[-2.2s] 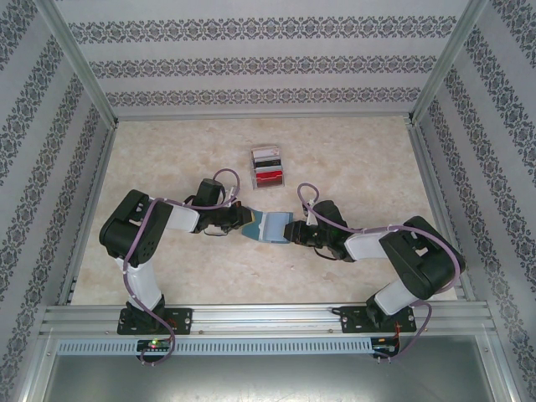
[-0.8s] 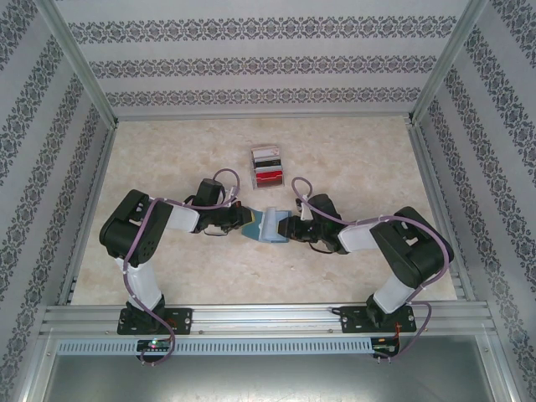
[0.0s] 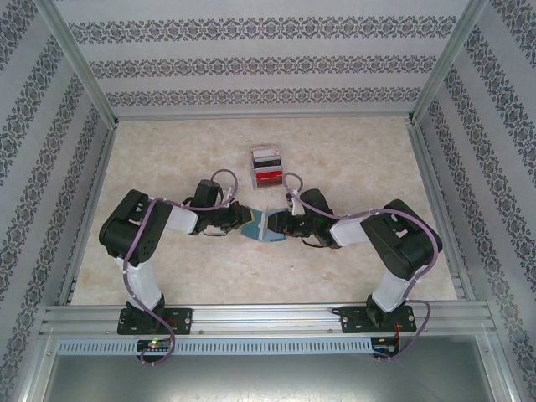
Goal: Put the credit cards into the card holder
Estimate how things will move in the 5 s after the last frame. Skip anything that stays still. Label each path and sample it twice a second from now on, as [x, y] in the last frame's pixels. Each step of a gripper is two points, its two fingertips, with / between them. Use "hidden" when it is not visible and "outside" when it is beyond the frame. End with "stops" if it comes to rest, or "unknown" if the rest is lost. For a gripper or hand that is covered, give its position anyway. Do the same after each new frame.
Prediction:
clear card stand with cards: [267, 167] [267, 167] [267, 167] [267, 167] [266, 167] [266, 167] [267, 166] [268, 165] [273, 164] [290, 159] [289, 159]
robot's left gripper: [252, 220]/[253, 218] [247, 216]/[255, 208] [241, 213]/[247, 207] [240, 213]/[241, 212] stops
robot's right gripper: [266, 224]/[274, 226] [255, 222]/[267, 225] [251, 226]/[266, 226] [266, 229]/[283, 228] [272, 172]/[291, 171] [249, 177]/[276, 171] [269, 175]/[295, 168] [262, 175]/[289, 168] [259, 179]/[284, 169] [317, 170]/[344, 169] [270, 151]/[296, 150]

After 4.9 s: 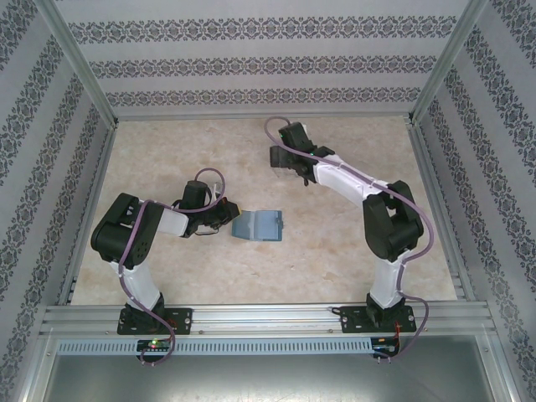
clear card stand with cards: [290, 159] [285, 159] [280, 160] [279, 161] [284, 168] [289, 174] [294, 180] [297, 183] stops
robot's right gripper: [278, 155]/[304, 154] [268, 157]/[287, 155] [274, 156]/[285, 154] [274, 158]/[281, 156] [280, 169]/[285, 168] [277, 186]/[288, 184] [282, 181]/[294, 177] [291, 175]/[298, 173] [291, 176]/[300, 172] [290, 180]/[302, 175] [294, 175]/[305, 170]

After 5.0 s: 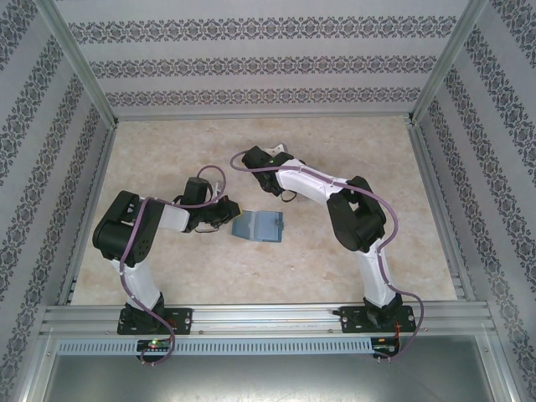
clear card stand with cards: [301, 181] [307, 182] [313, 183] [313, 183] [314, 183] stops

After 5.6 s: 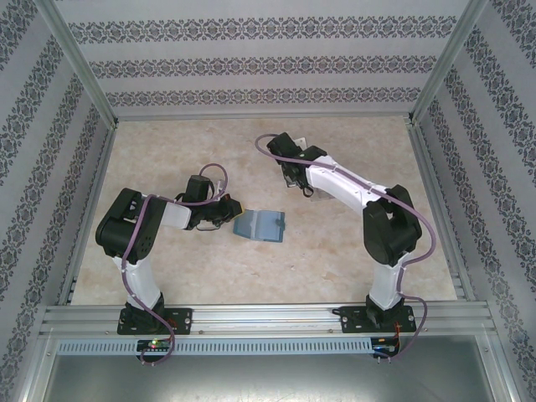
black credit card: hidden [291, 192] [279, 217] [267, 225] [263, 228] [260, 225] [260, 223] [259, 224] [257, 224] [252, 225] [245, 225]
robot's right gripper: [306, 171]/[307, 171] [303, 180]/[303, 180] [281, 215]/[281, 216] [274, 226]/[274, 226] [271, 224]/[271, 225] [266, 224]/[266, 224] [269, 221]/[269, 222] [266, 221]/[266, 221] [262, 223]/[262, 223] [260, 226]/[260, 226] [252, 226]/[253, 226]

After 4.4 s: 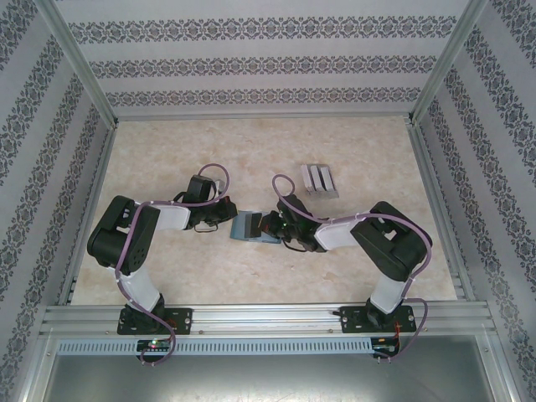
black credit card: [254, 225] [245, 225] [243, 225] stops
robot's right gripper: [261, 225]/[261, 225] [254, 225]/[254, 226] [249, 226]/[252, 228] [244, 227]/[246, 228] [245, 227]/[251, 231] [256, 235]/[265, 239] [254, 236]/[264, 241] [250, 234]/[257, 238] [248, 234]/[253, 237] [243, 230]/[249, 233] [239, 229]/[247, 233]

